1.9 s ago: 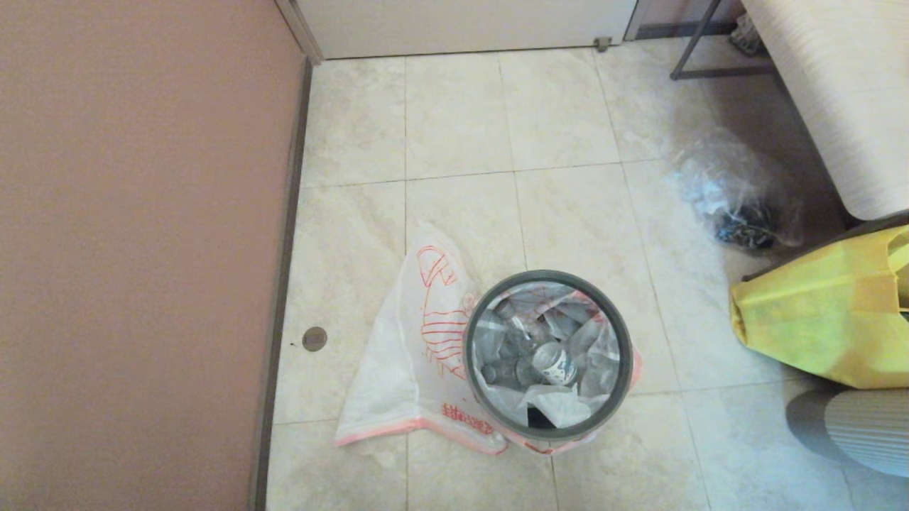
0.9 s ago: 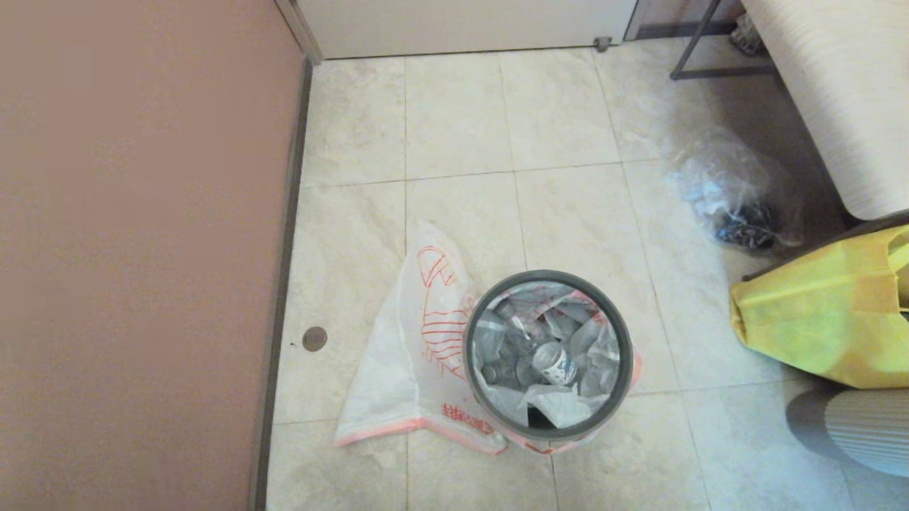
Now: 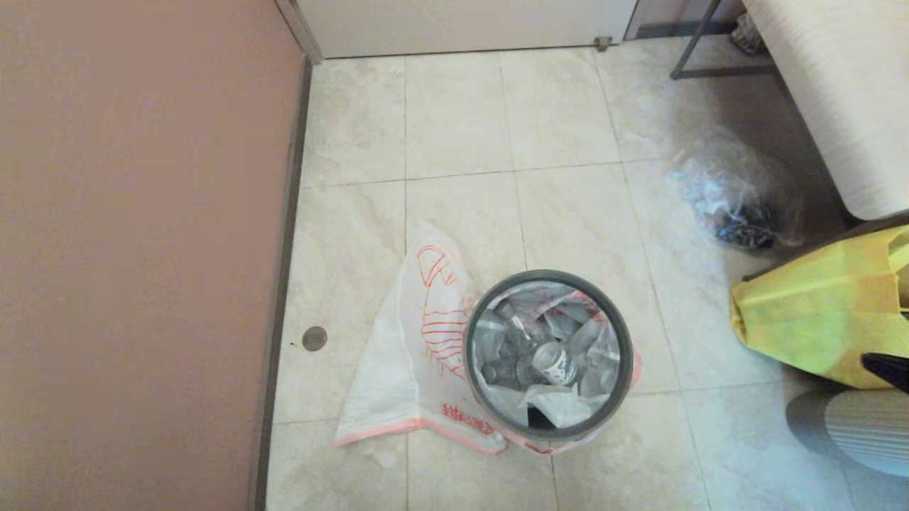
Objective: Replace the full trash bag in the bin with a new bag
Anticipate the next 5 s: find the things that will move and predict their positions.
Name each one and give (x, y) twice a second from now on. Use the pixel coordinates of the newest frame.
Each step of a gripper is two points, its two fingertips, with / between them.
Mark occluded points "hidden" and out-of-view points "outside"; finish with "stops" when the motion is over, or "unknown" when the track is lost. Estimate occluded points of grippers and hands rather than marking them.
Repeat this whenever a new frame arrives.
gray bin rim ring: (548, 355) (548, 355) (548, 355) (548, 355) (548, 355) (556, 362) (568, 373) (626, 412) (700, 462) (767, 506) (730, 471)
robot's right gripper: (866, 354)/(867, 354) (711, 335)/(712, 335) (647, 354)/(663, 349) (616, 358)/(662, 343) (612, 343)/(645, 334) (634, 332)/(636, 331) (641, 331)/(644, 330) (742, 370)/(744, 369) (869, 471)/(872, 470) outside (813, 469)/(816, 469)

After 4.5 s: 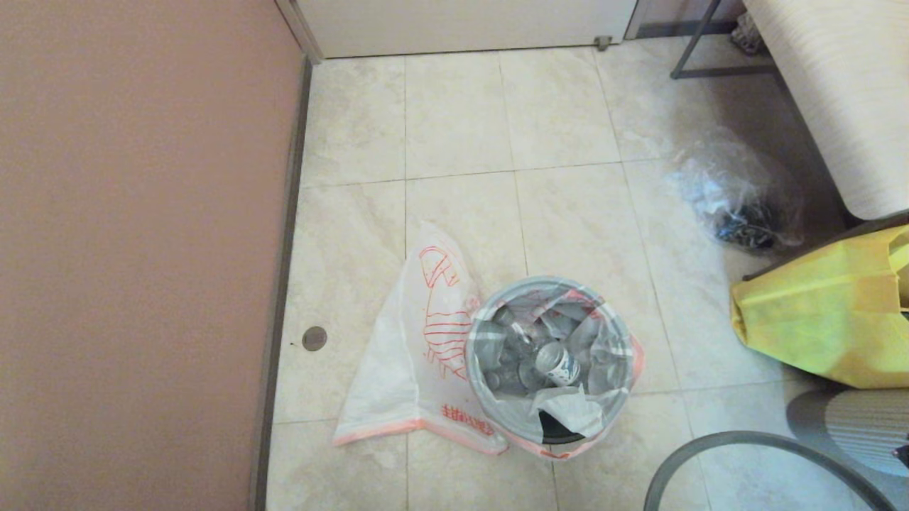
gray bin rim ring: (770, 508) (733, 473) (695, 438) (667, 415) (658, 415) (648, 416) stops
robot's right gripper: outside (819, 474)/(821, 473) (759, 418)/(761, 418) (723, 395)/(733, 393) (724, 400)/(763, 395) (722, 395)/(723, 395) (662, 365)/(687, 372) (636, 358)/(676, 368) (623, 359)/(665, 369) (628, 356)/(629, 356) (626, 343)/(627, 344)

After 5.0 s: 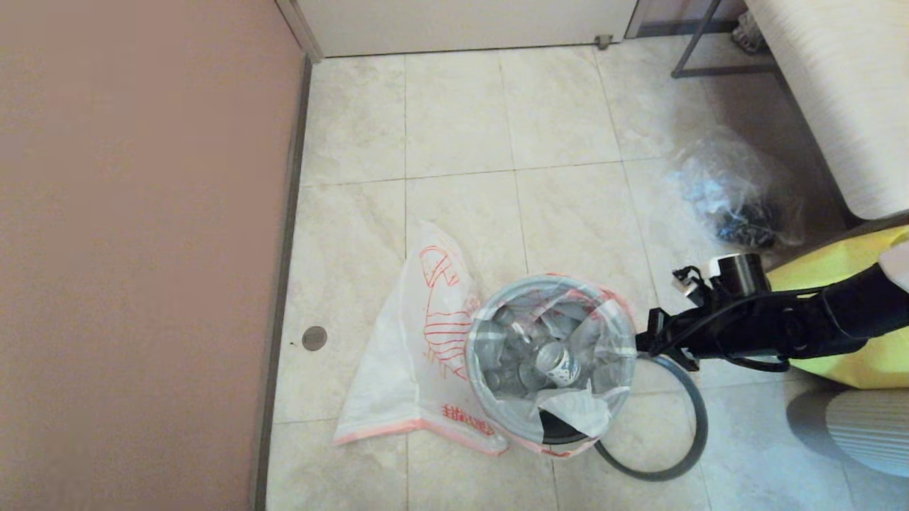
full white trash bag: (551, 363) (551, 362) (549, 360) (535, 356) (538, 337) (607, 276) (676, 214) (735, 169) (684, 182) (660, 226) (660, 235)
robot's right gripper: (626, 343)/(627, 344) (648, 326)/(648, 327) (605, 330)/(605, 331) (569, 314)/(569, 315) (571, 262)/(571, 263) (648, 84)/(647, 87) outside outside outside (728, 127)/(728, 129) (718, 172)/(711, 194)

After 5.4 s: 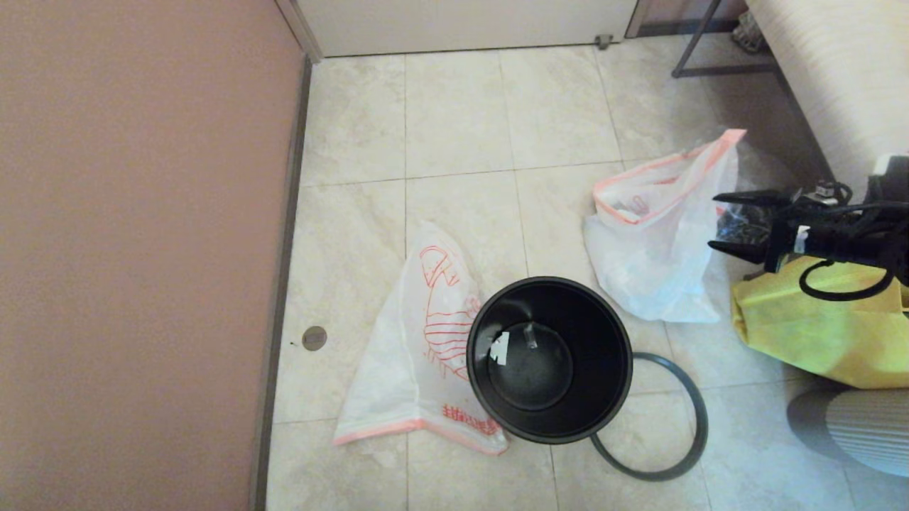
robot's right gripper: (716, 196)/(712, 239) (733, 269)/(746, 301) (770, 355)/(770, 356) (884, 454)/(885, 454) outside outside outside outside stops

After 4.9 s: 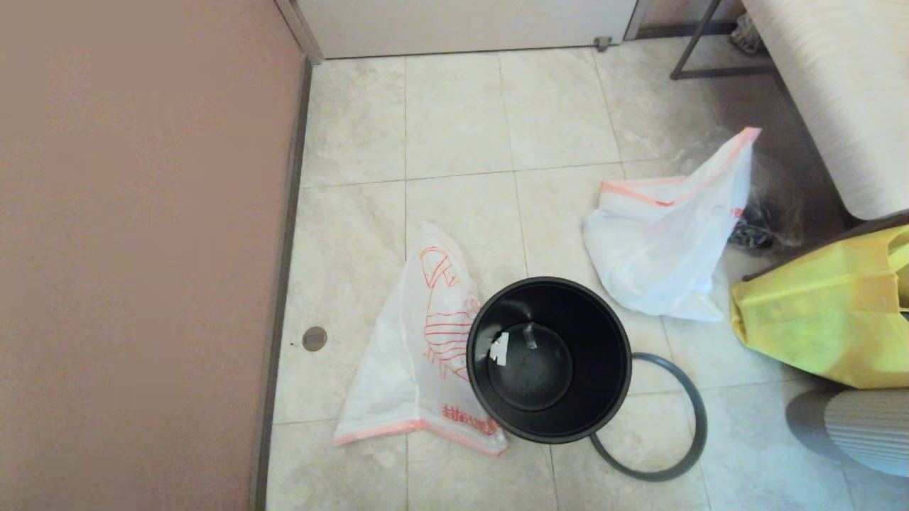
robot's left gripper: outside outside outside (119, 461)/(121, 463) (261, 422)/(262, 423) (335, 417)/(336, 418) (368, 432)/(369, 432) (371, 439)/(371, 440) (379, 412)/(380, 413) (386, 403)/(389, 405) (381, 377)/(409, 389)

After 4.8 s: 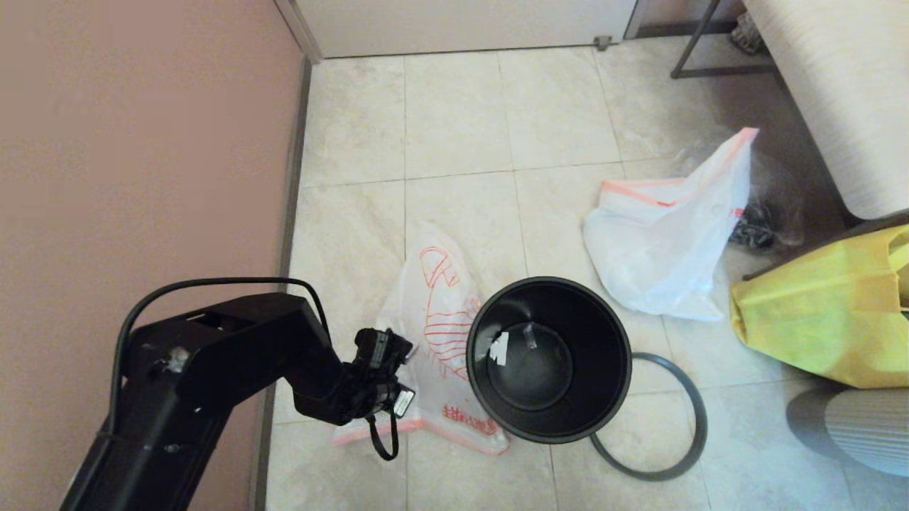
empty white bag with red lobster print: (425, 355) (425, 355) (425, 355) (425, 356) (427, 360) (429, 362) (430, 365) (437, 370) (440, 374) (437, 379) (430, 391)
robot's left gripper: (386, 383)/(405, 395) (366, 375)/(403, 386) (353, 381)/(397, 385) (352, 376)/(397, 381) (370, 382)/(403, 390) (393, 393)/(394, 394) (397, 403)/(398, 403) (421, 413)/(422, 413) (441, 402)/(442, 402) (442, 397)/(443, 397) (453, 403)/(453, 403)

